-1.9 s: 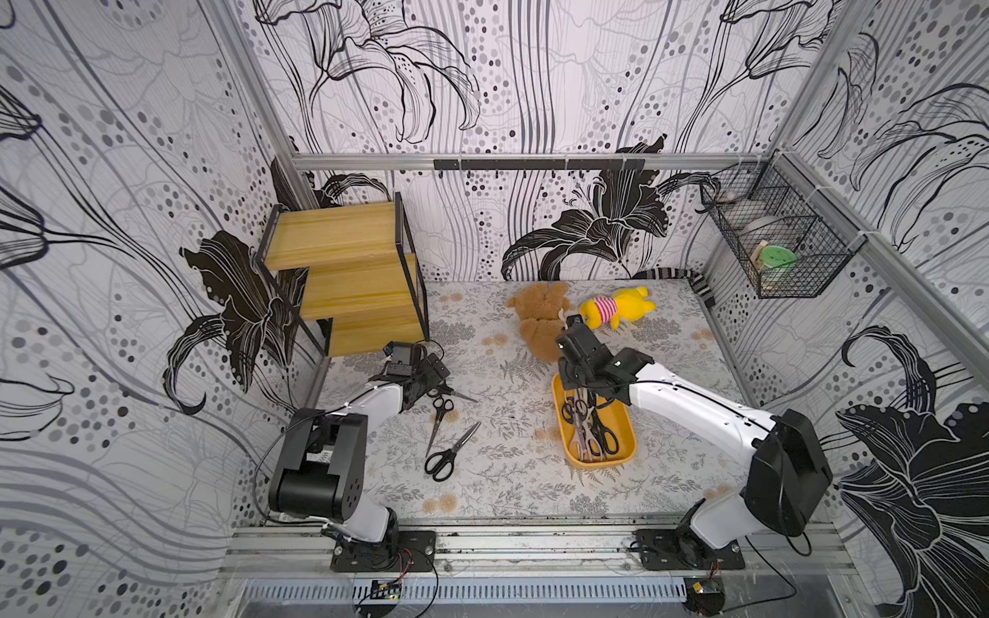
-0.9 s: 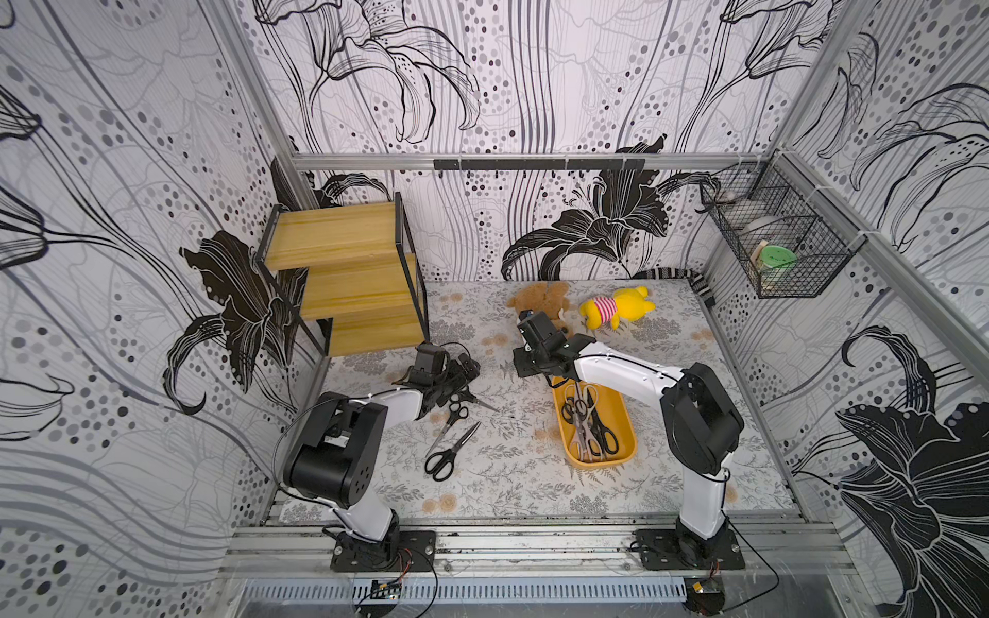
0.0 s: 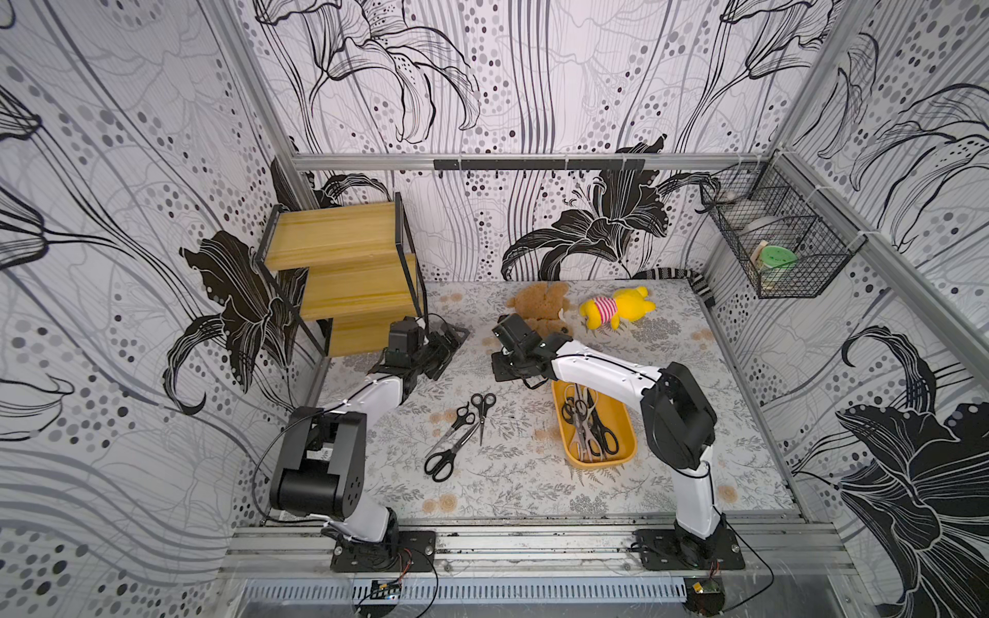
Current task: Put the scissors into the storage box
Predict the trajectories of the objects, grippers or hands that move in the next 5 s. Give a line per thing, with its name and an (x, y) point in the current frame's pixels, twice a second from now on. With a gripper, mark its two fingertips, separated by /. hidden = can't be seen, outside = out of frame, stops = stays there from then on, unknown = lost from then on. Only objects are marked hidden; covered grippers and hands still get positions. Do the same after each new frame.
small black-handled scissors: (482, 413) (482, 413) (482, 413) (482, 412) (479, 411) (491, 404) (522, 382) (583, 391) (587, 406) stops
robot's left gripper: (450, 357)/(467, 332) (419, 384)/(446, 361) (415, 387)/(442, 364) (415, 386)/(442, 364) (415, 386)/(442, 364) (415, 386)/(442, 364) (415, 386)/(443, 364) (416, 389)/(443, 367) (425, 400)/(454, 379) (441, 414)/(474, 397) (459, 427)/(492, 409)
robot's right gripper: (495, 369)/(506, 367) (482, 382)/(492, 381) (489, 393)/(499, 392) (491, 398)/(499, 397) (494, 396)/(497, 396) (503, 389)/(506, 389) (535, 365)/(538, 365) (599, 388)/(602, 387) (595, 394)/(603, 393) (575, 366)/(593, 365) (553, 367)/(570, 366)

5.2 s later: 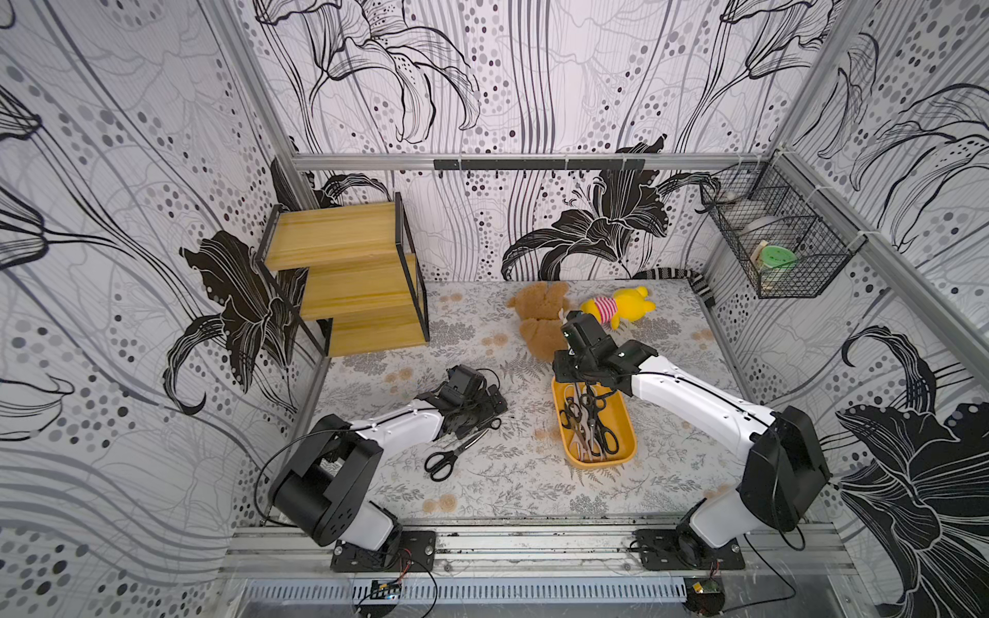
small black-handled scissors: (477, 430) (487, 430) (487, 430) (487, 430) (487, 430) (487, 430) (487, 430) (487, 430) (485, 422) (489, 404) (530, 388)
robot's left gripper: (476, 424)/(506, 404) (472, 389)/(498, 366) (427, 377)/(450, 352) (420, 387)/(443, 362) stops
robot's right gripper: (553, 367)/(570, 366) (516, 391)/(529, 387) (493, 404)/(501, 396) (494, 406)/(500, 400) (499, 410)/(504, 404) (499, 411)/(503, 405) (499, 413)/(503, 408) (503, 416)/(506, 411) (505, 413)/(506, 412) (506, 410)/(507, 409) (545, 374)/(546, 374)

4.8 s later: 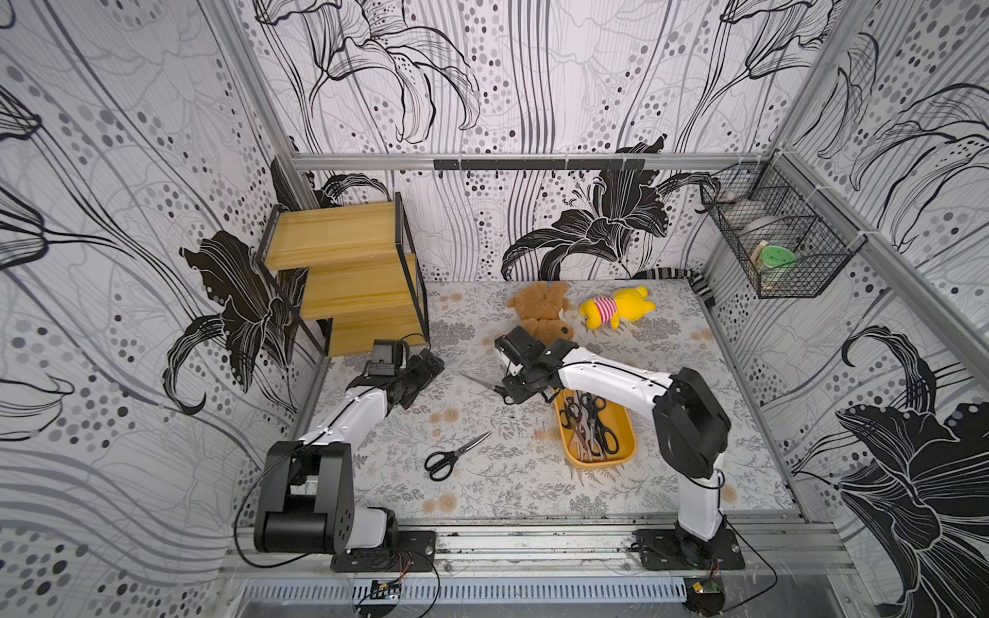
small black-handled scissors: (494, 388) (572, 388) (589, 414) (583, 416) stops
large black-handled scissors: (451, 457) (451, 457) (451, 457) (451, 457) (451, 457) (451, 457) (454, 457) (477, 455) (511, 446) stops
robot's left gripper: (419, 388)/(442, 362) (429, 387)/(454, 362) (439, 381)/(465, 358) (440, 380)/(466, 357) (440, 379)/(466, 357) (421, 420)/(451, 396) (416, 455)/(448, 430) (457, 466)/(488, 441) (498, 452)/(524, 425) (455, 408)/(477, 379) (450, 398)/(471, 369)
robot's right gripper: (516, 389)/(518, 388) (580, 389)/(581, 388) (608, 424)/(609, 424) (602, 430)/(615, 431) (584, 401)/(602, 402) (538, 378)/(555, 377) (536, 380)/(552, 379) (538, 376)/(554, 375) (541, 390)/(558, 388) (510, 442)/(525, 436) (516, 457)/(528, 453)

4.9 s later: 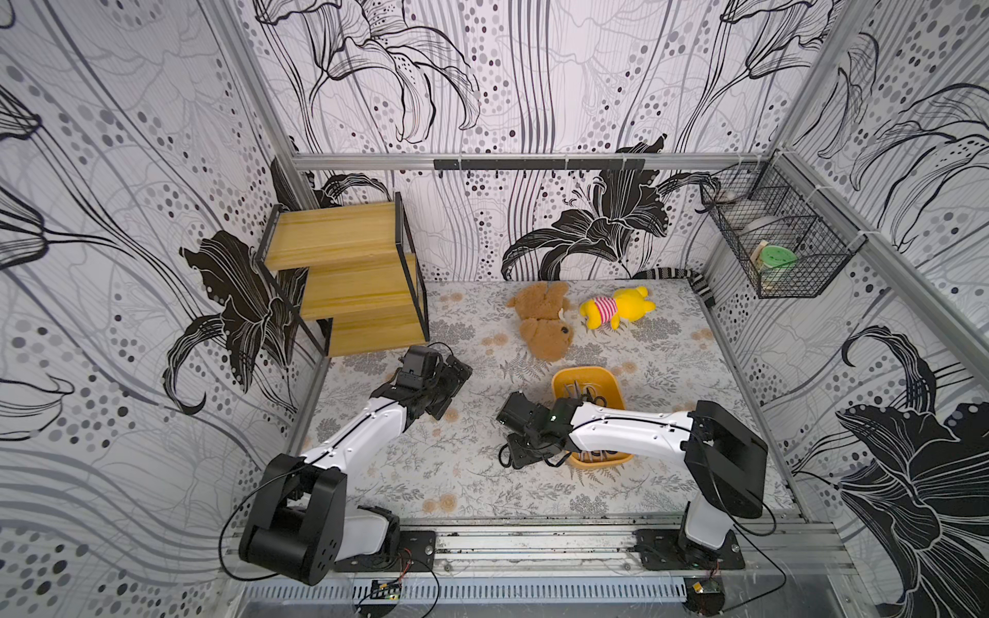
large black-handled scissors: (515, 445) (514, 443) (513, 442) (512, 440) (551, 427) (590, 414) (589, 422) stops
robot's left gripper: (450, 399)/(471, 369) (449, 401)/(469, 371) (448, 401)/(468, 371) (445, 401)/(465, 371) (442, 389)/(464, 361) (458, 383)/(483, 359) (456, 383)/(482, 360) (431, 362)/(464, 346) (384, 361)/(420, 348) (385, 364)/(422, 356) (380, 364)/(418, 356)
robot's right gripper: (515, 456)/(528, 452) (522, 462)/(533, 459) (524, 459)/(529, 457) (521, 447)/(524, 447) (555, 386)/(558, 386) (599, 413)/(601, 413) (597, 433)/(599, 433) (591, 391)/(617, 392) (642, 371)/(666, 375) (642, 371)/(666, 371) (638, 370)/(673, 369)

